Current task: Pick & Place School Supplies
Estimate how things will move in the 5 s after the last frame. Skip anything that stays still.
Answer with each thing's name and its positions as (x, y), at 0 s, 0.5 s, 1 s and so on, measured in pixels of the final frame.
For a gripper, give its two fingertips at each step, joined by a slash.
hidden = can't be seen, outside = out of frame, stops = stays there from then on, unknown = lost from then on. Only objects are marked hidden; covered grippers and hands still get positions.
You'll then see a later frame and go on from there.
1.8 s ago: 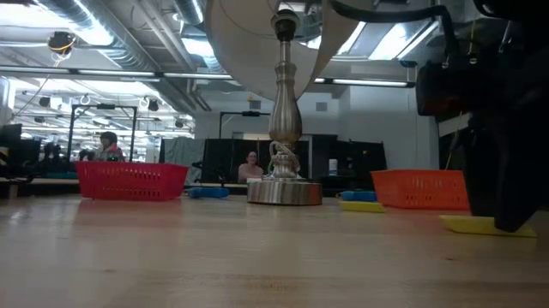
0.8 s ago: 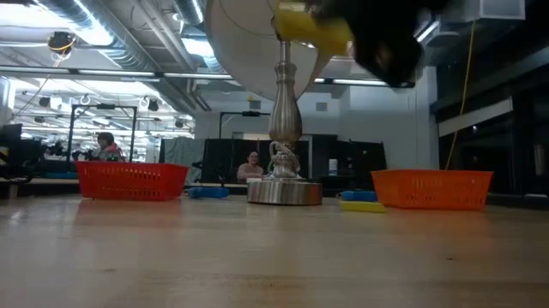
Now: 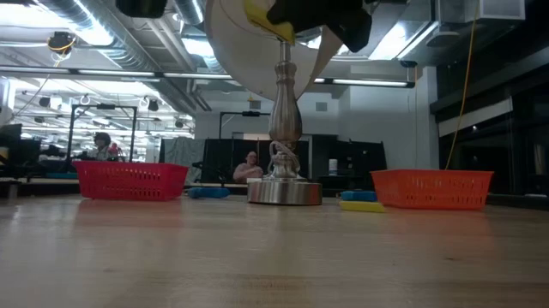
yellow eraser: (268, 17) (266, 15) (264, 13) (257, 15) (246, 21) (235, 26) hidden hidden hidden hidden hidden
robot's left gripper: outside (232, 26)/outside (251, 27)/outside (258, 9)/(259, 7) (260, 11)/(261, 9) (239, 22)/(240, 21) outside outside outside outside outside
robot's right gripper: (269, 11)/(273, 24) (265, 6)/(270, 19) (262, 2)/(266, 14) (262, 2)/(267, 15) outside/(268, 11) outside/(270, 12) outside/(272, 16) (288, 11)/(299, 39) (305, 65)/(319, 86) (339, 163)/(349, 166) (355, 191)/(360, 191)

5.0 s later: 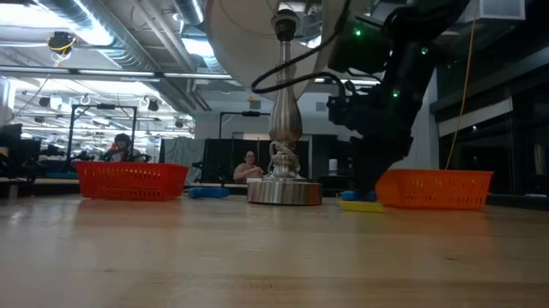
yellow eraser: (362, 206) (362, 206) (350, 173) (309, 43) hidden (274, 3) (273, 2) (272, 2) hidden hidden hidden
orange plastic basket: (431, 189) (431, 189) (432, 185) (434, 171) stops
robot's right gripper: (355, 191)/(360, 191) (353, 211)/(359, 210) (355, 207)/(357, 208) (276, 4)/(279, 17) outside outside outside outside outside outside outside/(290, 14)

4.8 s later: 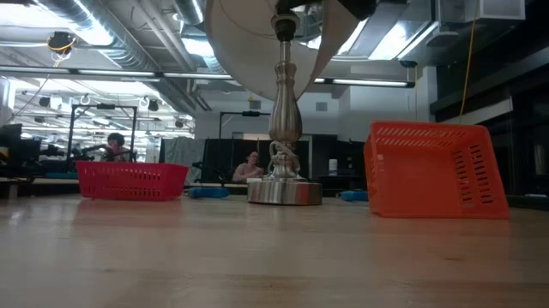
blue-handled pliers: (357, 196) (357, 196) (357, 196) (357, 196) (357, 196) (357, 196) (357, 196) (357, 196) (355, 196) (366, 174) (390, 148)
orange plastic basket: (434, 171) (434, 171) (434, 171) (424, 176) (400, 189) stops
robot's right gripper: outside/(276, 4) (304, 45)/(319, 64) (367, 108)/(379, 120) (400, 144)/(411, 149) (384, 114)/(396, 119) (384, 124)/(396, 128) (371, 154)/(383, 160) (368, 186)/(380, 189) (367, 200)/(378, 202) (376, 190)/(379, 190) (416, 141)/(418, 142)

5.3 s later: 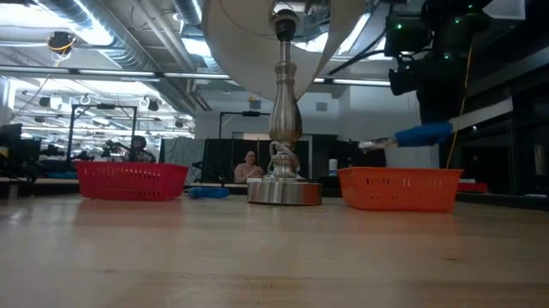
blue-handled pliers: (407, 138) (403, 169) (393, 192) stops
orange plastic basket: (400, 189) (398, 189) (387, 188) stops
robot's left gripper: outside outside outside outside (135, 75)/(153, 65) (151, 81)/(165, 75) (188, 145)/(201, 140) (177, 169)/(190, 165) (179, 181)/(200, 175) (187, 198)/(207, 193) (196, 197)/(200, 195)
robot's right gripper: (426, 140)/(426, 141) (412, 171)/(412, 171) (403, 172)/(404, 173) (402, 106)/(408, 114) (429, 22)/(435, 41) (427, 7)/(431, 27) outside/(435, 21) outside/(447, 8) outside outside outside

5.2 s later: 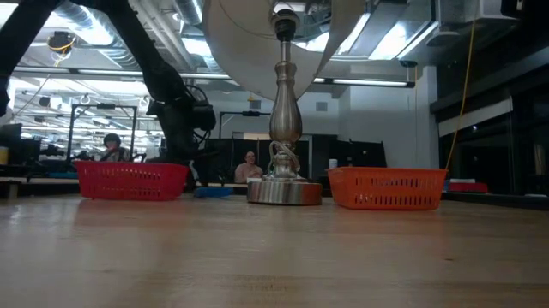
blue-handled pliers: (212, 192) (187, 155) (163, 119) (156, 63) (207, 36) (269, 17) (275, 20) (280, 19) (281, 13) (288, 9) (374, 91)
robot's left gripper: (196, 197)/(200, 195) (200, 174)/(205, 172) (162, 121)/(167, 119) (155, 63)/(160, 59) (230, 19)/(235, 11) (258, 7)/outside (266, 12)/(271, 3) (271, 11)/(275, 2) (273, 5)/outside outside outside
robot's right gripper: outside outside outside outside outside outside outside outside/(314, 9) outside outside (357, 76)/(366, 85)

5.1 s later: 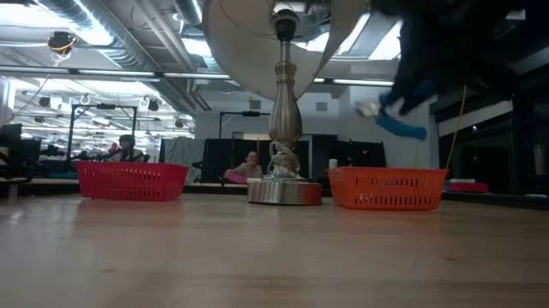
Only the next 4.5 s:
blue-handled pliers: (395, 111) (392, 118) (389, 125) (388, 138) (389, 156) (390, 173) (390, 181) stops
robot's left gripper: outside outside outside outside outside outside outside (198, 26)/(196, 14) (153, 70)/(149, 62) (138, 77)/(133, 70)
robot's right gripper: (381, 97)/(390, 104) (438, 129)/(440, 131) (418, 119)/(414, 118) (412, 144)/(408, 142) (402, 155)/(397, 152) (399, 149)/(397, 148) (386, 13)/(389, 33) outside/(421, 5) outside outside

